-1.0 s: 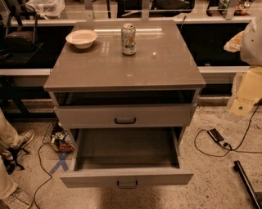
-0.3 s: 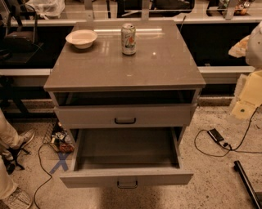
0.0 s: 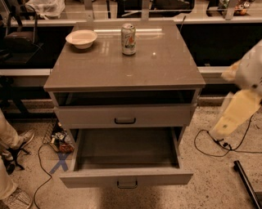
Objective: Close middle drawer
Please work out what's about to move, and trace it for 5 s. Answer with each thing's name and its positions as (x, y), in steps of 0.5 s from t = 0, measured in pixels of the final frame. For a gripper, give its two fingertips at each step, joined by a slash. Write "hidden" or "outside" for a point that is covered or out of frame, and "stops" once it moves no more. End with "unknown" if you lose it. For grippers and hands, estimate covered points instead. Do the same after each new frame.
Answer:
gray drawer with black handle: (127, 158) (127, 158) (127, 158) (127, 158) (127, 158) (127, 158) (127, 158) (127, 158) (127, 158) (127, 155) (127, 152)
robot gripper: (214, 138)/(211, 129) (186, 163)/(183, 154) (165, 182)/(162, 177) (163, 184)/(160, 179) (162, 189)/(159, 184) (161, 194)/(159, 190) (160, 198)/(158, 194) (158, 200)/(156, 196) (161, 193)/(159, 189) (165, 189)/(163, 185) (168, 185)/(166, 180)

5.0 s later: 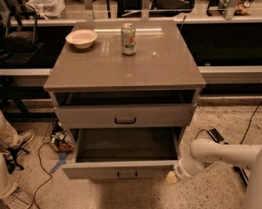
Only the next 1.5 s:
gray drawer with black handle: (127, 152) (127, 150) (127, 147) (127, 140)
robot gripper: (168, 185)/(166, 180) (166, 180)/(164, 175) (163, 176)/(161, 171) (156, 161)/(154, 157)

